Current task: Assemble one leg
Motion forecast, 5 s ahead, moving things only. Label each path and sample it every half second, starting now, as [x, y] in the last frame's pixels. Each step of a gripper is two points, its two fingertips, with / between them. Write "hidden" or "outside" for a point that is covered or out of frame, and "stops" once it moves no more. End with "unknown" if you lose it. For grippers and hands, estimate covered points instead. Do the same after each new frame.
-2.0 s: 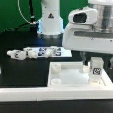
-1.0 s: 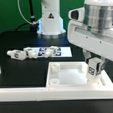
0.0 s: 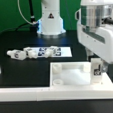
gripper: [94, 62]/[99, 69] [88, 65]/[108, 71] [88, 67]/[111, 70] [94, 68]/[104, 70] [95, 67]/[99, 71] [94, 67]/[103, 74] [90, 68]/[110, 72] [86, 70]/[105, 72] [91, 70]/[100, 72] [95, 69]/[98, 74] [94, 68]/[102, 76]

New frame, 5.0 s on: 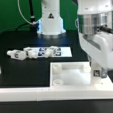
gripper: [94, 68]/[102, 76] [92, 68]/[109, 74] [81, 70]/[105, 71] [88, 70]/[98, 72] [91, 69]/[95, 74] [91, 69]/[95, 74] [90, 68]/[109, 74] [84, 72]/[107, 73] [91, 72]/[100, 73] [93, 71]/[98, 75] [96, 71]/[97, 76]

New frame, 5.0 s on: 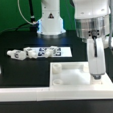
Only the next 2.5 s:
gripper: [96, 71]/[97, 76] [95, 67]/[111, 74] [87, 70]/[110, 72] [91, 71]/[102, 72] [88, 71]/[98, 73] [90, 63]/[102, 65]

